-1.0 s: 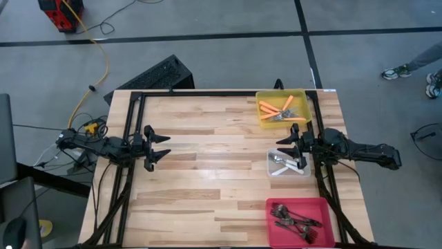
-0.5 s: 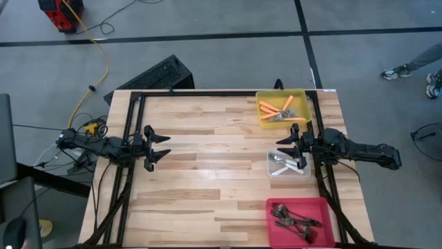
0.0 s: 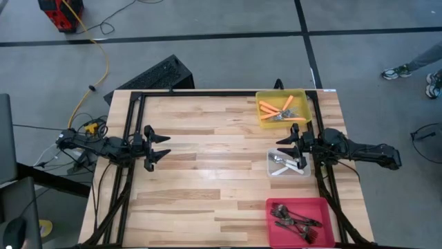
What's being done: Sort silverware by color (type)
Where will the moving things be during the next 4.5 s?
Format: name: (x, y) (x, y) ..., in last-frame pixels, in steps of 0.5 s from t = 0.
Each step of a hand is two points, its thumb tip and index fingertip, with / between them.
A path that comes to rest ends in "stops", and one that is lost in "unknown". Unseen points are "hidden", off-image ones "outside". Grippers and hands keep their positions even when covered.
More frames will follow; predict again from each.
human hand: outside outside outside outside outside outside outside outside (0, 248)/(7, 240) (1, 234)/(14, 226)

